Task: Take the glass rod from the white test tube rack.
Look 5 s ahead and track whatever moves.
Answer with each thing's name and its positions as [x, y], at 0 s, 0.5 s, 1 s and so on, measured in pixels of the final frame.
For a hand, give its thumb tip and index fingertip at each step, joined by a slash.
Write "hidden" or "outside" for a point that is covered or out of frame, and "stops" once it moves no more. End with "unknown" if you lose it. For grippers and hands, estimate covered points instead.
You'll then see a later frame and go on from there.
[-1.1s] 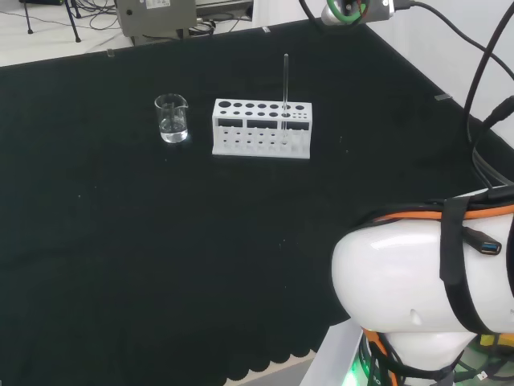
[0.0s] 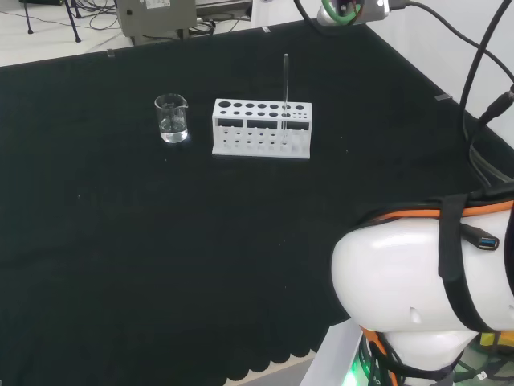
robot hand: outside outside outside outside outside outside outside [263, 10]/[257, 4] [274, 25]/[267, 18] [279, 36]/[272, 28] [280, 45]/[274, 36]

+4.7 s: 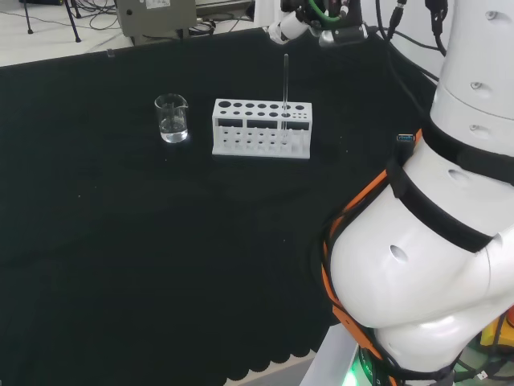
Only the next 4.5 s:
clear glass rod: [285, 100] [285, 100] [285, 100] [285, 100] [285, 99] [285, 98] [285, 91] [284, 77] [285, 65] [289, 55]
robot hand: [279, 39]/[272, 31] [280, 48]/[275, 39] [280, 57]/[275, 49] [280, 66]/[275, 58] [281, 71]/[276, 63] [283, 69]/[280, 62] [284, 60]/[282, 54] [283, 46]/[281, 39] [285, 33]/[282, 26] [290, 19]/[288, 13]

